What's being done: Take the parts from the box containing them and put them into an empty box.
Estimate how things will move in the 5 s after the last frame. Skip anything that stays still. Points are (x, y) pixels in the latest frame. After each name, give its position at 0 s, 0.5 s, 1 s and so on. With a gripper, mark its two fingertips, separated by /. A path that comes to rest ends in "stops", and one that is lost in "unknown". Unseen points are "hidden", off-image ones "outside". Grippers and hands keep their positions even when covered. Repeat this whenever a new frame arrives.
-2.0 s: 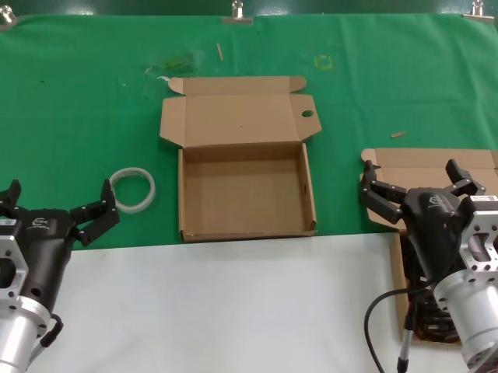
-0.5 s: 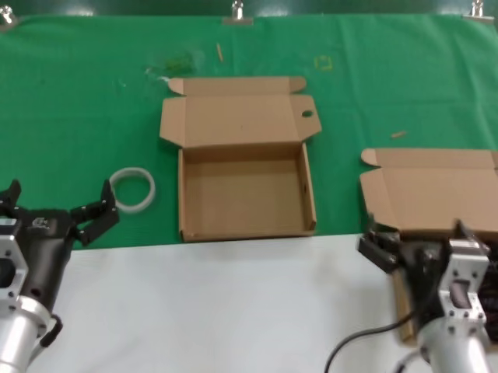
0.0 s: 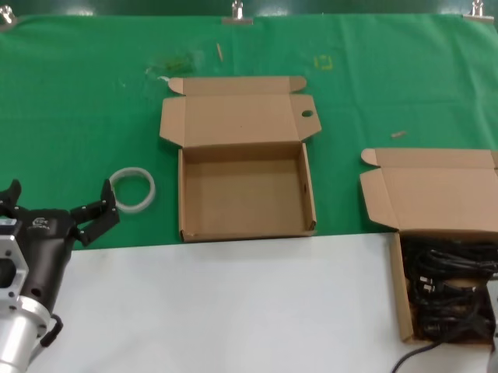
bundled black power cable: (456, 258) (456, 258) (456, 258) (456, 258) (456, 258) (456, 258) (455, 253) (450, 233) (407, 182) (339, 169) (272, 169)
robot's right gripper: (482, 294)/outside (464, 283)/outside (457, 272)/outside (463, 276)/outside (463, 275)/outside (460, 267)/(485, 244) (457, 261)/(466, 254) (453, 241)/(457, 238) (391, 178)/(394, 174) (326, 165)/(327, 162) (259, 167)/(262, 163)

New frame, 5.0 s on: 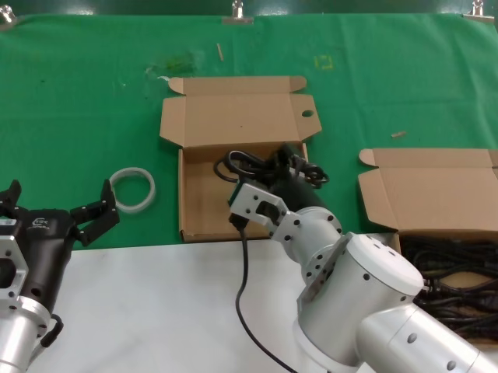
bundled black power cable: (272, 169) (253, 174) (226, 173) (219, 176) (222, 189) (225, 201) stops
robot's right gripper: (259, 167)/(262, 163) (244, 173)/(246, 170) (212, 171)/(214, 167) (207, 172)/(210, 167) (203, 180)/(216, 160) (198, 190)/(223, 152) (197, 188)/(244, 136) (215, 164)/(282, 122) (253, 146)/(329, 119) (300, 142)/(379, 129) (350, 154)/(430, 151)

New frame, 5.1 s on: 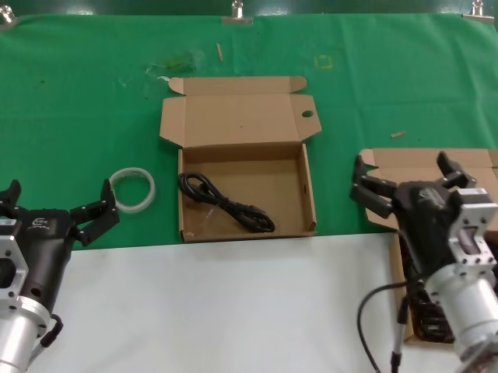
robot's right gripper: (359, 158)/(439, 156) (368, 162)/(448, 161) stops

